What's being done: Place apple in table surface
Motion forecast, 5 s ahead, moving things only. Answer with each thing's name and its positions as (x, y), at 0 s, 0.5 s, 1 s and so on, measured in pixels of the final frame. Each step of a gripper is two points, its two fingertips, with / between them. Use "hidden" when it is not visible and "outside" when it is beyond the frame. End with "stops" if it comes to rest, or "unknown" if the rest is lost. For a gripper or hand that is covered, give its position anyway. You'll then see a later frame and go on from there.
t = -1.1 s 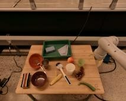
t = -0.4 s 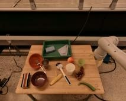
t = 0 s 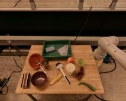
robot's right gripper: (97, 68)/(89, 58) (97, 68)/(89, 58) (97, 68)/(89, 58) (95, 65)/(86, 56) (87, 61)/(76, 56) (81, 59)/(69, 58) (77, 58)/(66, 58) (74, 60)/(64, 61) (75, 60)/(64, 61) (75, 60)/(65, 61) (74, 61)/(68, 62)

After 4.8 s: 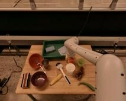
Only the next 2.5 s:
red apple: (71, 60) (72, 60) (73, 57) (73, 58) (73, 59) (72, 60)
robot's right gripper: (74, 61)/(67, 62) (73, 61)/(71, 61) (73, 58)/(72, 58) (73, 58)/(72, 58) (74, 59)/(70, 59) (77, 60)/(66, 61)

